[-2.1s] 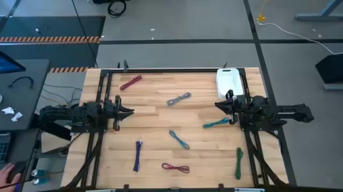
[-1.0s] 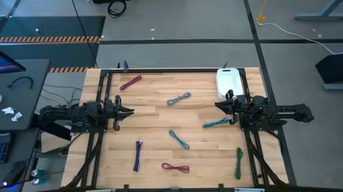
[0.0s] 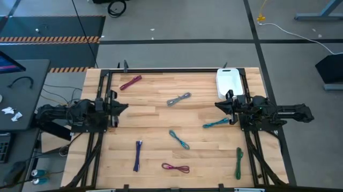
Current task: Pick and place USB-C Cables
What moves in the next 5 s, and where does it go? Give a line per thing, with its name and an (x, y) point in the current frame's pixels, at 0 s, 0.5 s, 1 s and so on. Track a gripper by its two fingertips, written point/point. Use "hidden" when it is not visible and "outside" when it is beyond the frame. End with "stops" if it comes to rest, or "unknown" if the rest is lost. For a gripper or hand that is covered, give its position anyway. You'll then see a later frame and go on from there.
dark blue coiled cable: (138, 156) (138, 156) (138, 156) (138, 156) (138, 156) (138, 156) (138, 154) (140, 150) (141, 146) (158, 118) (187, 83)
robot's left gripper: (128, 105)/(128, 105) (145, 98)/(145, 98) (152, 106)/(152, 107) (144, 111)/(144, 112) (134, 120)/(141, 124) (135, 140)/(143, 144) (137, 147)/(143, 151) (137, 148)/(142, 150) (141, 145)/(142, 146) (161, 115)/(161, 115) (188, 73)/(188, 73)

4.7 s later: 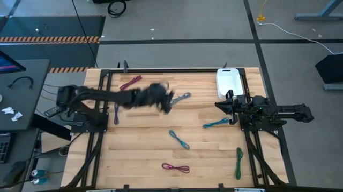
dark blue coiled cable: (168, 100) (199, 72) (211, 75) (219, 77) (221, 79) (219, 81) (217, 83) (216, 87) (216, 93) (217, 99) (217, 98)
robot's left gripper: (173, 96)/(173, 96) (199, 67)/(199, 68) (219, 66)/(219, 67) (220, 73)/(220, 74) (221, 74)/(221, 75) (223, 78)/(223, 79) (217, 83)/(217, 84) (215, 87)/(215, 88) (215, 98)/(215, 99) (218, 99)/(218, 101) (207, 92)/(208, 98)
robot's right gripper: (215, 105)/(215, 104) (215, 105)/(215, 104) (215, 104)/(215, 104) (215, 105)/(215, 104) (216, 104)/(216, 103) (219, 101)/(219, 101) (225, 102)/(225, 101) (219, 106)/(219, 105) (212, 105)/(212, 100) (209, 105)/(209, 98) (207, 97)/(207, 96)

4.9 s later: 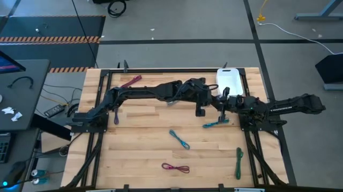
dark blue coiled cable: (217, 100) (220, 91) (223, 83) (226, 86) stops
robot's left gripper: (214, 97)/(214, 100) (175, 75)/(179, 84) (161, 77)/(165, 83) (148, 76)/(153, 81) (149, 78)/(153, 83) (149, 78)/(153, 83) (148, 80)/(153, 85) (141, 86)/(145, 91) (123, 89)/(129, 91) (122, 84)/(128, 86) (121, 86)/(127, 88)
robot's right gripper: (208, 100)/(208, 99) (218, 76)/(218, 75) (223, 79)/(223, 79) (225, 87)/(227, 87) (224, 85)/(228, 84) (214, 70)/(218, 67) (207, 68)/(210, 65) (182, 100)/(182, 96) (178, 123)/(176, 119) stops

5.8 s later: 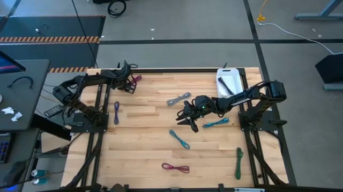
maroon coiled cable: (131, 83) (131, 83) (131, 82) (135, 81) (144, 81) (157, 87) (164, 89) (165, 90) (164, 90) (169, 93) (206, 83)
robot's left gripper: (121, 85)/(127, 88) (122, 85)/(127, 87) (124, 87)/(128, 89) (129, 89)/(130, 89) (139, 87)/(140, 88) (157, 93)/(158, 94) (158, 94)/(159, 95) (158, 94)/(159, 95) (159, 94)/(160, 95) (158, 93)/(161, 96) (155, 92)/(160, 99)
robot's right gripper: (177, 124)/(176, 121) (177, 124)/(176, 121) (177, 124)/(176, 121) (178, 121)/(178, 118) (179, 112)/(179, 109) (171, 103)/(172, 99) (171, 98)/(170, 91) (169, 97)/(168, 90) (168, 89)/(170, 84) (167, 85)/(167, 85) (196, 70)/(196, 69)

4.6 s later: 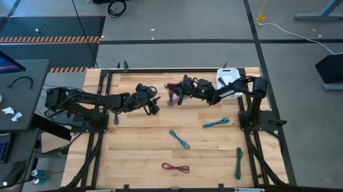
maroon coiled cable: (170, 93) (209, 83) (230, 83) (230, 87) stops
robot's left gripper: (158, 92)/(161, 97) (155, 92)/(160, 99) (155, 92)/(160, 99) (156, 92)/(160, 99) (156, 92)/(160, 98) (156, 92)/(160, 98) (156, 92)/(160, 98) (156, 92)/(160, 98) (156, 92)/(160, 98) (152, 95)/(156, 100) (157, 101)/(160, 107)
robot's right gripper: (168, 85)/(168, 85) (204, 66)/(204, 66) (226, 72)/(227, 72) (225, 79)/(226, 79) (223, 73)/(229, 71) (205, 69)/(209, 66) (205, 68)/(209, 64) (204, 67)/(208, 62) (189, 95)/(189, 89) (188, 118)/(187, 114) (192, 130)/(190, 125)

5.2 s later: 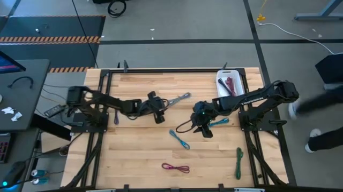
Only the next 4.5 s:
gray coiled cable: (178, 99) (180, 100) (181, 100) (194, 93) (215, 80) (228, 75) (230, 81) (232, 85) (225, 88) (220, 94)
robot's left gripper: (166, 102)/(168, 108) (168, 99)/(172, 106) (173, 103)/(174, 105) (184, 97)/(184, 98) (210, 81)/(210, 81) (219, 76)/(219, 76) (222, 86)/(222, 87) (222, 88)/(222, 89) (218, 91)/(218, 92) (212, 95)/(212, 95)
robot's right gripper: (194, 133)/(192, 128) (200, 134)/(198, 130) (202, 128)/(202, 124) (212, 123)/(212, 118) (227, 127)/(228, 122) (225, 132)/(226, 127) (223, 134)/(223, 129) (223, 134)/(224, 129) (218, 125)/(219, 119) (221, 106)/(222, 101)

